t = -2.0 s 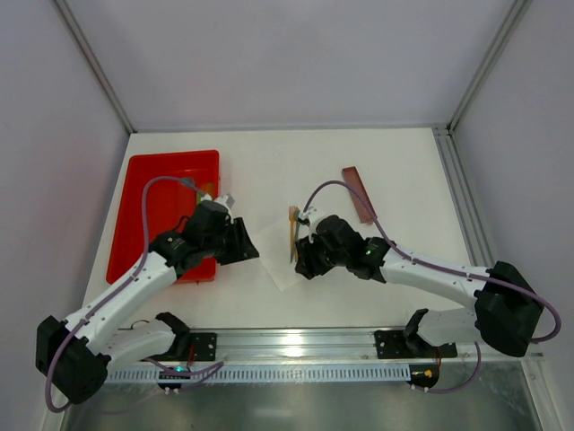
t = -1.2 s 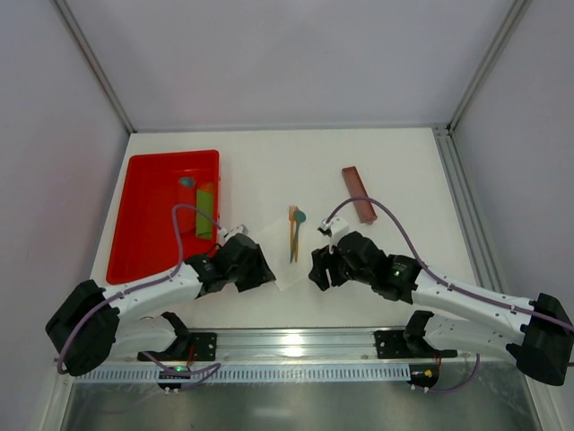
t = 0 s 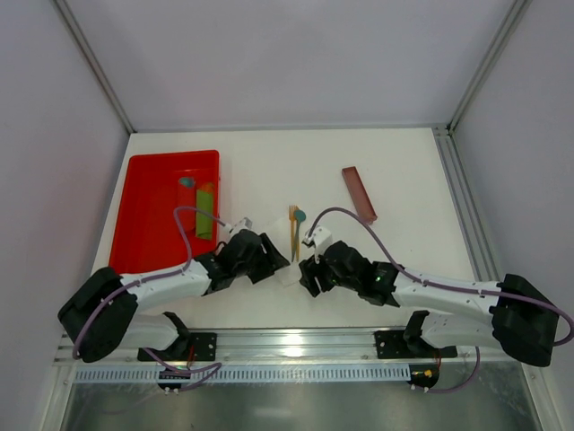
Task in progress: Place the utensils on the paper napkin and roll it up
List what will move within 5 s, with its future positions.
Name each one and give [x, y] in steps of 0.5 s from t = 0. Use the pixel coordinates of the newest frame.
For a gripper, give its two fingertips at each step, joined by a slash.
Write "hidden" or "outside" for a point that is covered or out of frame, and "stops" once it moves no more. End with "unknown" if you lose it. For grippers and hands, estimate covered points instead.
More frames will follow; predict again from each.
robot's left gripper: [273, 270]/[287, 261] [270, 263]/[283, 254] [262, 266]/[276, 256] [259, 270]/[274, 260] [254, 272]/[269, 262] [251, 270]/[264, 263] [258, 272]/[269, 266] [260, 273]/[270, 268] [269, 269]/[279, 263] [274, 261]/[285, 256] [275, 259]/[286, 254]
robot's right gripper: [301, 281]/[316, 267] [294, 295]/[306, 279] [289, 296]/[300, 278] [281, 293]/[291, 275] [284, 282]/[293, 267] [286, 270]/[297, 257] [287, 270]/[295, 259] [292, 263]/[292, 262] [291, 260]/[295, 255] [291, 263]/[298, 256] [296, 264]/[299, 260]

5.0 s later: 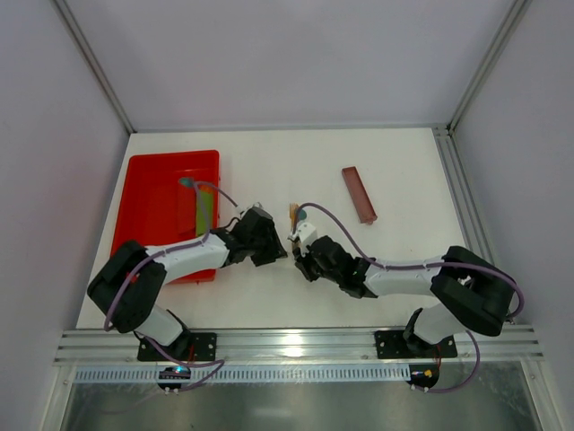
robot's left gripper: [275, 259]/[286, 254] [277, 255]/[288, 251] [278, 254]/[289, 250] [279, 252]/[290, 248] [281, 251]/[292, 247] [281, 251]/[292, 247] [278, 244]/[287, 241] [288, 261]/[289, 261] [282, 261]/[284, 261] [275, 259]/[277, 259] [274, 258]/[276, 257]
robot's right gripper: [296, 263]/[299, 261] [299, 257]/[302, 254] [306, 235]/[309, 235] [300, 233]/[303, 232] [298, 257]/[300, 256] [299, 262]/[301, 262] stops

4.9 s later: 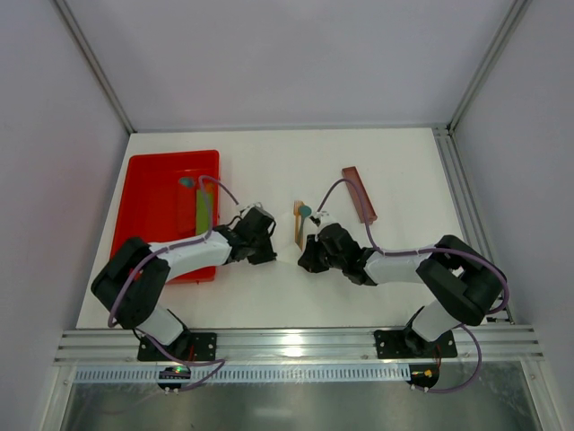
robot's left gripper: [273, 258]/[274, 258] [292, 257]/[294, 256] stops
robot's right gripper: [300, 262]/[301, 261] [302, 264]/[304, 264] [307, 269]/[309, 268] [312, 269]/[314, 269] [314, 266]/[316, 266] [316, 257]/[330, 258] [317, 252]/[336, 265] [310, 242]/[328, 255] [300, 247]/[318, 249] [300, 252]/[316, 251] [312, 249]/[316, 249]

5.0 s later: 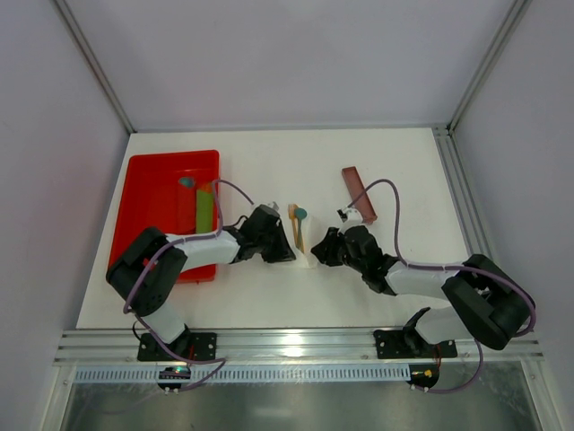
robot's left gripper: [292, 258]/[295, 257] [293, 257]/[296, 256] [293, 257]/[296, 256] [291, 257]/[295, 256] [284, 251]/[298, 247] [286, 240]/[301, 235] [280, 241]/[294, 238] [277, 241]/[288, 238] [278, 244]/[285, 242] [276, 242]/[284, 241] [276, 241]/[277, 241]
robot's right gripper: [312, 249]/[316, 249] [311, 246]/[311, 246] [301, 249]/[302, 249] [297, 253]/[300, 253] [297, 254]/[300, 253] [296, 255]/[299, 254] [295, 256]/[300, 255] [298, 256]/[304, 255] [299, 261]/[303, 260] stops

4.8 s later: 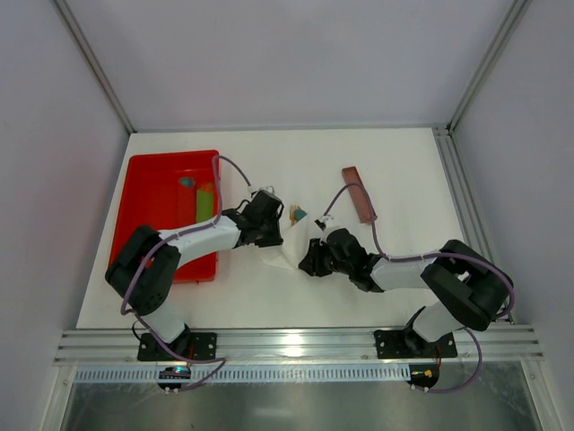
robot's left gripper: [276, 242]/[281, 241] [276, 241]/[276, 241] [274, 245]/[275, 244] [275, 244]/[275, 244] [287, 248]/[287, 248] [289, 250]/[289, 250] [288, 250]/[289, 250] [287, 251]/[287, 251] [280, 252]/[285, 251] [259, 259]/[273, 255] [268, 262]/[280, 257]
robot's right gripper: [300, 265]/[304, 264] [300, 265]/[304, 264] [289, 261]/[289, 260] [286, 272]/[287, 272] [293, 257]/[294, 257] [297, 258]/[297, 258] [295, 234]/[296, 234] [298, 248]/[298, 248] stops

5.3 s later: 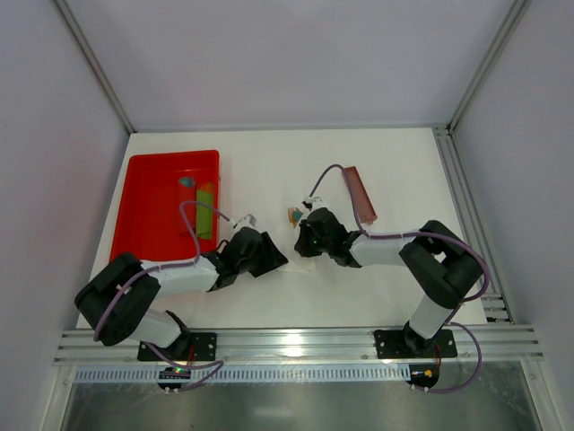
robot's left gripper: [275, 265]/[286, 260] [274, 261]/[287, 256] [272, 254]/[283, 250] [283, 249]/[284, 248] [294, 242]/[294, 242] [296, 243]/[297, 243] [297, 245]/[297, 245] [297, 245]/[297, 245] [305, 247]/[306, 247] [311, 249]/[311, 249] [311, 251]/[311, 250]
robot's right gripper: [296, 248]/[296, 248] [296, 248]/[296, 248] [296, 248]/[296, 248] [293, 249]/[294, 249] [289, 250]/[290, 250] [288, 250]/[288, 250] [298, 257]/[298, 257] [305, 264]/[305, 264] [304, 265]/[304, 265] [303, 264]/[303, 264] [311, 258]/[311, 258]

